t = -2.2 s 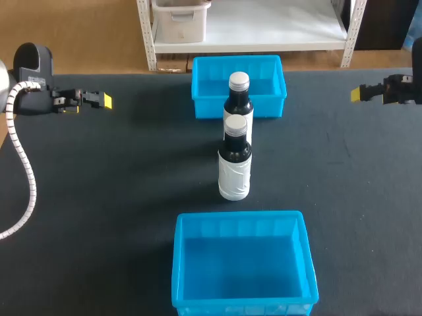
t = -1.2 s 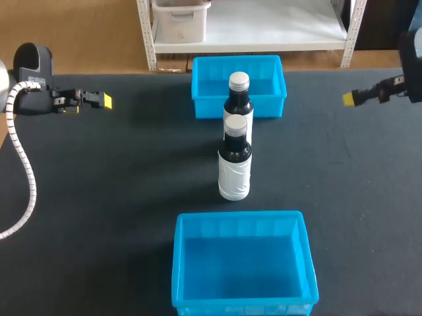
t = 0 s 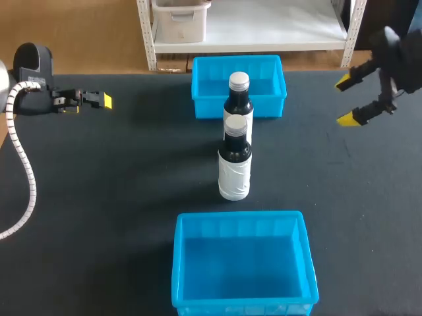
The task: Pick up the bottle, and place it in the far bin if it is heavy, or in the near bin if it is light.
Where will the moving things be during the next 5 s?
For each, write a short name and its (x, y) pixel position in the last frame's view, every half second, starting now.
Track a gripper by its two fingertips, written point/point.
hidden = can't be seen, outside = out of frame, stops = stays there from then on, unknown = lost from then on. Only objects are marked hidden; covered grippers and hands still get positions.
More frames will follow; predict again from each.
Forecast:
dark bottle with white label: (235, 160) (235, 160) (235, 160) (235, 160) (235, 160) (235, 160) (235, 160) (235, 160) (235, 160) (235, 160) (244, 156)
robot's right gripper: (341, 121)/(340, 89) (327, 128)/(321, 96) (301, 142)/(297, 107) (269, 149)/(265, 116) (250, 152)/(246, 119) (238, 157)/(234, 124) (227, 157)/(225, 126) (227, 157)/(225, 125) (227, 156)/(225, 129) (226, 151)/(225, 133) (226, 149)/(225, 134)

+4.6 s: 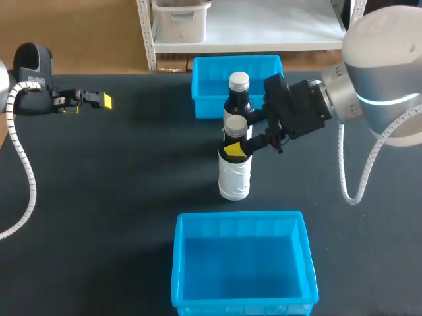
dark bottle with white label: (235, 160) (246, 154) (257, 149) (268, 144) (310, 137) (339, 119) (355, 96) (333, 63) (309, 41) (285, 28) (261, 27)
robot's right gripper: (226, 150)/(225, 133) (226, 149)/(225, 134) (230, 141)/(229, 126) (258, 132)/(258, 117) (301, 125)/(301, 110) (344, 113)/(343, 98) (352, 84)/(350, 69) (327, 47)/(326, 33) (307, 21)/(307, 9) (278, 12)/(278, 1) (252, 13)/(252, 3)

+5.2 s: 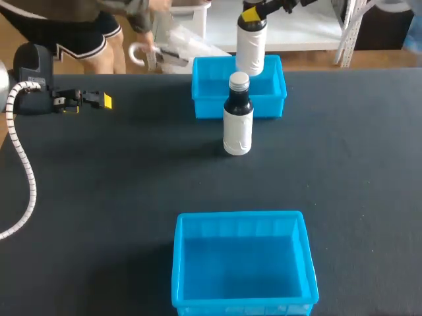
dark bottle with white label: (252, 31) (233, 38) (222, 43) (220, 53) (216, 60) (214, 64) stops
robot's right gripper: (243, 17)/(244, 6) (224, 24)/(226, 13) (212, 30)/(215, 19) (210, 39)/(213, 29) (205, 46)/(209, 36) (204, 50)/(208, 40) (203, 51)/(207, 42) (204, 53)/(208, 43) (204, 54)/(209, 44) (205, 58)/(215, 38) (240, 57)/(245, 39)

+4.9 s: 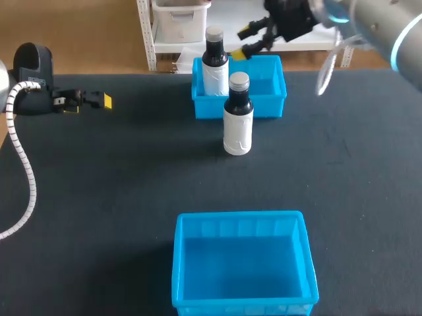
robot's right gripper: (231, 56)/(237, 38) (276, 60)/(273, 44) (290, 71)/(283, 54) (277, 93)/(268, 74) (258, 102)/(252, 80) (240, 109)/(238, 85) (233, 110)/(232, 86) (233, 108)/(232, 86) (231, 104)/(231, 91) (232, 102)/(231, 91) (234, 99)/(233, 88)

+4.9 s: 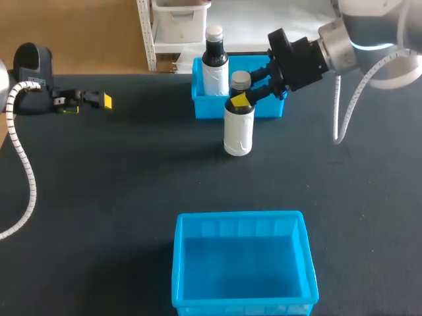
dark bottle with white label: (239, 115) (260, 104) (287, 98) (307, 86) (318, 62) (314, 40) (295, 32) (276, 33) (265, 41) (260, 50) (257, 57)
robot's right gripper: (232, 102)/(232, 91) (249, 89)/(249, 77) (280, 85)/(281, 73) (303, 73)/(306, 61) (315, 46)/(318, 35) (310, 24)/(312, 13) (291, 17)/(292, 6) (269, 17)/(269, 7) (259, 30)/(259, 20) (253, 36)/(253, 26) (251, 43)/(252, 33)

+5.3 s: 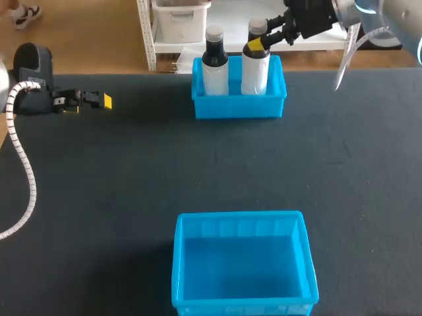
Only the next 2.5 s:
robot's right gripper: (249, 46)/(250, 36) (249, 49)/(250, 39) (247, 53)/(249, 43) (247, 53)/(249, 44) (247, 57)/(250, 40) (260, 55)/(264, 35)

